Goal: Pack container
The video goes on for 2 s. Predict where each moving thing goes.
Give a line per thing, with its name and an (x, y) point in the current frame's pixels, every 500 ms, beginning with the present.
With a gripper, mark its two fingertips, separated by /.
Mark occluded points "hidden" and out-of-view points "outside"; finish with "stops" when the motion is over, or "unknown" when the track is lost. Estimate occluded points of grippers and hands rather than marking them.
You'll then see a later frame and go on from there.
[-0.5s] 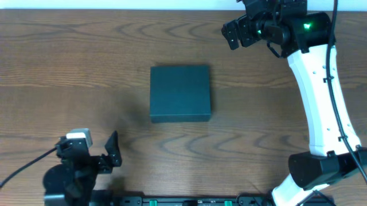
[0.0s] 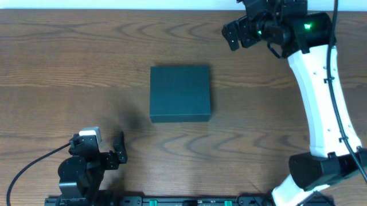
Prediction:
robot's right gripper: (223, 31)/(253, 17) (251, 68)/(293, 46) (238, 134)/(266, 119) (236, 136)/(264, 122) (236, 136)/(264, 122)

